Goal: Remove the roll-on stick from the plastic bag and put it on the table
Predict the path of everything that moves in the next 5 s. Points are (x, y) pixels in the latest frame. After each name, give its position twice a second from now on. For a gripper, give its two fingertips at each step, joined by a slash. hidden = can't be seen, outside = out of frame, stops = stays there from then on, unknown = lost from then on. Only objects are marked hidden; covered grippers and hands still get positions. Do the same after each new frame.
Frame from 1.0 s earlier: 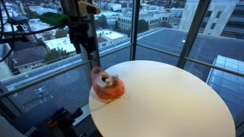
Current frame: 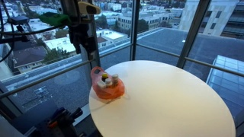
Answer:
gripper: (90, 60)/(79, 54) (90, 60)/(79, 54) (95, 54)/(84, 49) (106, 51)/(95, 47) (113, 53)/(104, 48) (113, 57)/(104, 52) (115, 65)/(107, 60) (117, 71)/(110, 65) (118, 79)/(111, 72) (119, 81)/(112, 75) (118, 78)/(114, 74)

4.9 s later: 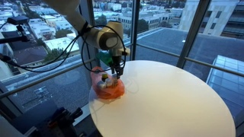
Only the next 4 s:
white roll-on stick: (115, 80) (116, 78) (118, 73) (125, 72) (130, 81) (131, 96) (129, 108) (127, 112) (127, 112)
gripper: (118, 79)/(113, 74) (117, 77)/(115, 74) (121, 68)/(118, 66) (127, 65)/(124, 62) (134, 77)/(132, 73) (135, 94)/(133, 89) (131, 106)/(130, 101) (128, 111)/(127, 104) (129, 105)/(124, 91)

